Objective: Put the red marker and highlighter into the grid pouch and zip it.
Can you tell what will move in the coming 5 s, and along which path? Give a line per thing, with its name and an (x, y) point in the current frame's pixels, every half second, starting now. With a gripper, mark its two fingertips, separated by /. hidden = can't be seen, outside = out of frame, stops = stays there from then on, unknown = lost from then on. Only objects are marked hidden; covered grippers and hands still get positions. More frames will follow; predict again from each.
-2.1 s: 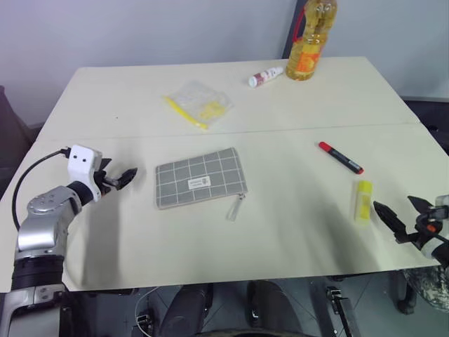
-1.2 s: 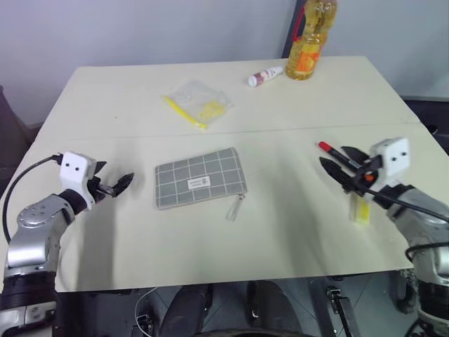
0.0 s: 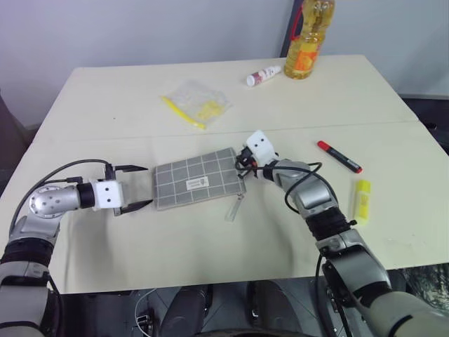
gray grid pouch: (200, 178) (200, 178) (184, 185) (187, 184) (213, 161) (238, 143) (244, 148) (253, 150) (261, 149) (258, 148) (256, 146)
left gripper: (149, 169)/(154, 200) (159, 171)/(159, 204) (164, 171)/(164, 203) (171, 193)/(168, 200) (194, 171)/(195, 176) (216, 153)/(220, 156) (221, 158)/(224, 161) (230, 160)/(234, 163) (240, 158)/(243, 162) (236, 157)/(240, 161) (233, 156)/(236, 159)
right gripper: (236, 157)/(241, 153) (234, 157)/(239, 154) (223, 166)/(228, 162) (226, 161)/(231, 159) (249, 150)/(263, 140) (264, 146)/(286, 131) (258, 149)/(269, 142) (243, 161)/(248, 158) (237, 172)/(241, 167) (274, 169)/(281, 162) (311, 166)/(320, 157)

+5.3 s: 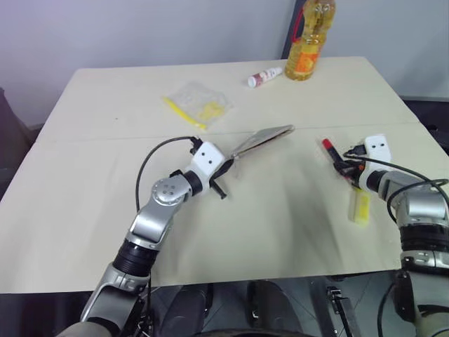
gray grid pouch: (254, 145) (257, 143) (261, 146) (263, 166) (268, 167) (274, 161) (282, 157) (283, 155) (278, 153) (279, 154) (284, 171)
red-capped marker: (338, 159) (327, 151) (311, 150) (290, 172) (278, 169) (283, 161) (291, 158) (292, 155) (288, 152) (289, 152) hidden
yellow highlighter: (362, 201) (362, 201) (362, 201) (362, 201) (362, 201) (365, 203) (364, 199) (356, 178) (321, 168) (313, 169) (311, 181)
left gripper: (231, 156)/(234, 159) (233, 155)/(236, 158) (234, 158)/(238, 161) (235, 174)/(237, 178) (237, 177)/(239, 182) (244, 170)/(248, 174) (251, 165)/(255, 169) (252, 162)/(255, 166) (248, 159)/(252, 163) (248, 160)/(252, 164) (251, 173)/(253, 178)
right gripper: (333, 165)/(344, 154) (325, 158)/(334, 150) (310, 157)/(317, 149) (281, 175)/(282, 170) (282, 184)/(291, 158) (340, 190)/(363, 176) (355, 199)/(374, 192) (353, 192)/(364, 182) (321, 181)/(333, 171) (314, 182)/(326, 171) (320, 190)/(326, 178)

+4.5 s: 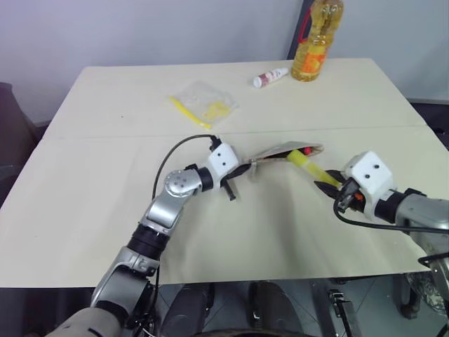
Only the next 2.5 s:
gray grid pouch: (279, 154) (284, 171) (286, 179) (283, 166) (280, 152) (274, 143)
red-capped marker: (289, 152) hidden hidden hidden hidden (286, 138)
yellow highlighter: (313, 169) (311, 181) (293, 183) hidden hidden hidden
left gripper: (248, 160)/(252, 164) (251, 173)/(253, 178) (255, 178)/(257, 184) (254, 169)/(256, 174) (252, 159)/(256, 163) (248, 151)/(252, 154)
right gripper: (314, 182)/(326, 171) (320, 190)/(326, 178) (288, 194)/(297, 168) (285, 180)/(291, 162) (281, 166)/(286, 156) (300, 147)/(304, 144)

